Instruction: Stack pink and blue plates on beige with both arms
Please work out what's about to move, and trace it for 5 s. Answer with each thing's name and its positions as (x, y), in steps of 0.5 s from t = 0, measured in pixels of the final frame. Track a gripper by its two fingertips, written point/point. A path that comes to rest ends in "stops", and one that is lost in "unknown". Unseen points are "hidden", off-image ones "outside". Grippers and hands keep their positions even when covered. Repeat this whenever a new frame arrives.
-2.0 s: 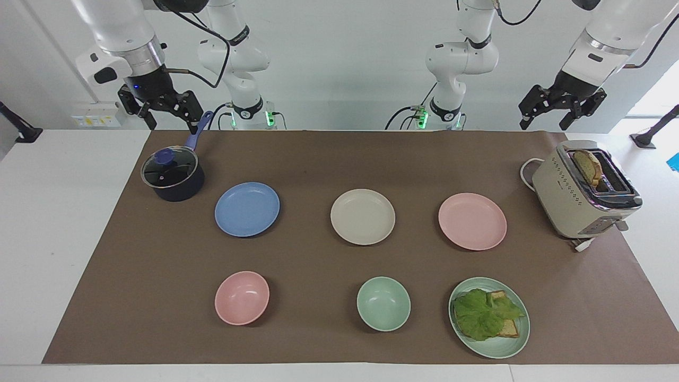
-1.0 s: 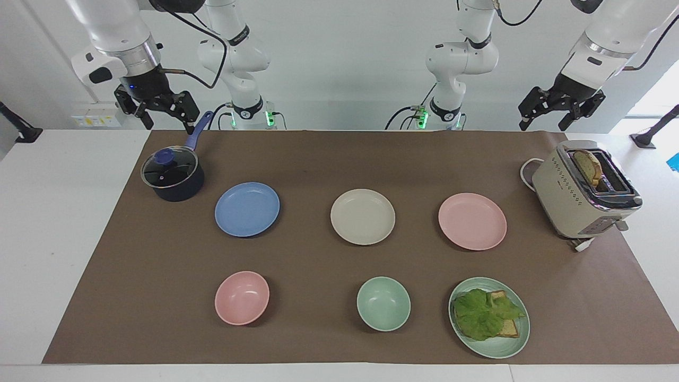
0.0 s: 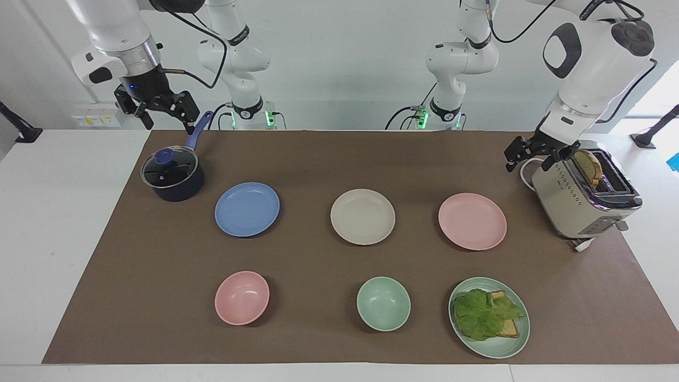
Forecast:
pink plate: (472, 221) (472, 221) (472, 221) (472, 221) (474, 223) (485, 212) (439, 204) (387, 208) (369, 212) (369, 214) (364, 215)
robot's left gripper: (511, 169)/(544, 168) (505, 196)/(536, 196) (492, 217)/(521, 217) (493, 222)/(515, 223) (504, 225)/(506, 225) (523, 211)/(524, 211) (481, 199)/(482, 199) (412, 202)/(413, 202) (399, 208)/(401, 208) (399, 211)/(400, 211) (395, 213)/(405, 212)

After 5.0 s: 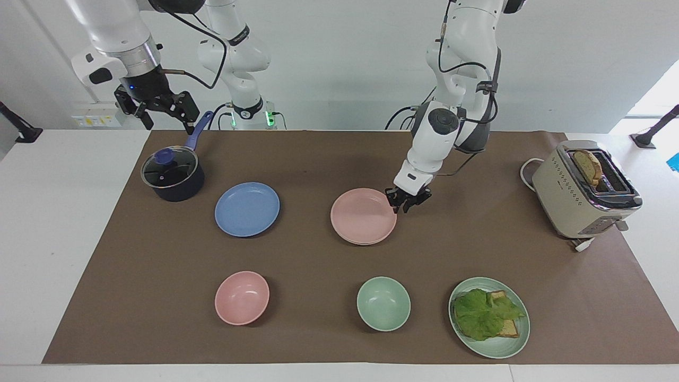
blue plate: (247, 209) (247, 209) (247, 209) (247, 209) (247, 209) (247, 209) (248, 209) (251, 208) (258, 204) (298, 197) (345, 203)
robot's left gripper: (395, 213)/(404, 212) (403, 213)/(431, 211) (467, 193)/(497, 191) (499, 164)/(533, 165) (512, 137)/(549, 138) (514, 134)/(551, 134) (517, 129)/(554, 130) stops
robot's right gripper: (151, 127)/(190, 131) (151, 126)/(189, 131) (147, 142)/(185, 146) (168, 176)/(202, 180) (191, 201)/(220, 203) (201, 206)/(228, 207) (215, 208)/(227, 208) (220, 208)/(222, 208) (220, 199)/(222, 199) (263, 195)/(264, 195) (312, 201)/(313, 201)

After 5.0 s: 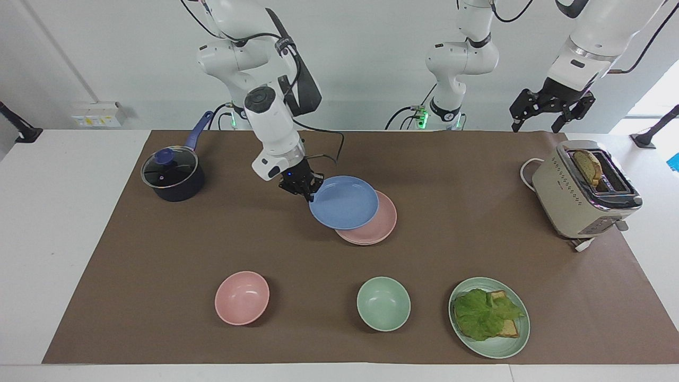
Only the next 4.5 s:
blue plate: (344, 203) (364, 212) stops
robot's right gripper: (310, 201)/(311, 201) (331, 211)/(332, 211) (334, 213)/(335, 213) (331, 213)/(342, 212) (308, 203)/(337, 201) (242, 178)/(273, 181) (182, 140)/(217, 145) (164, 132)/(201, 137) stops

